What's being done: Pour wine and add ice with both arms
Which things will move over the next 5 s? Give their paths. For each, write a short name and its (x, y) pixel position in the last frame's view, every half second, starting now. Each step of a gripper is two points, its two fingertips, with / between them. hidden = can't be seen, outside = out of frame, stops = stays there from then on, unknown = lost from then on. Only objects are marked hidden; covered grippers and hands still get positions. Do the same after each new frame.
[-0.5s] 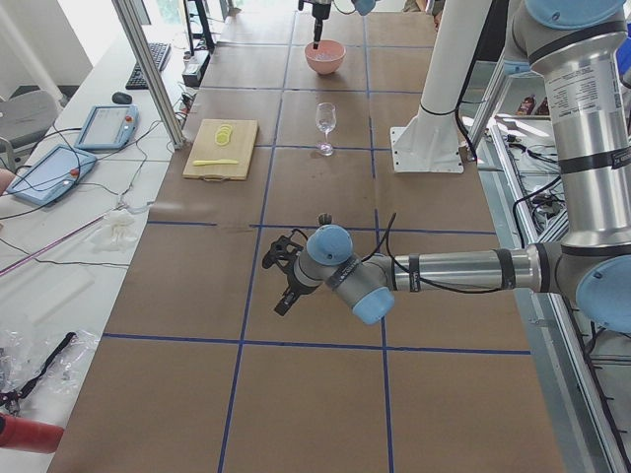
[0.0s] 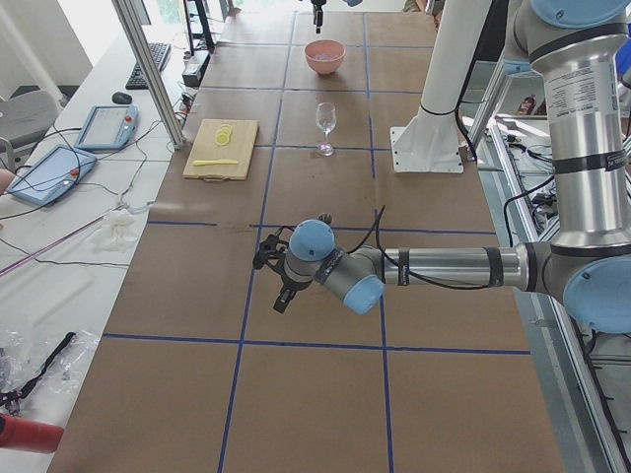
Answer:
robot's left gripper: (282, 305)/(298, 278) (267, 308)/(286, 280) (251, 320)/(269, 290) (269, 329)/(284, 297) (266, 326)/(282, 295) (267, 326)/(282, 295) (269, 330)/(284, 299) stops
robot's right gripper: (319, 36)/(317, 27) (319, 30)/(316, 22) (318, 22)/(316, 14) stops

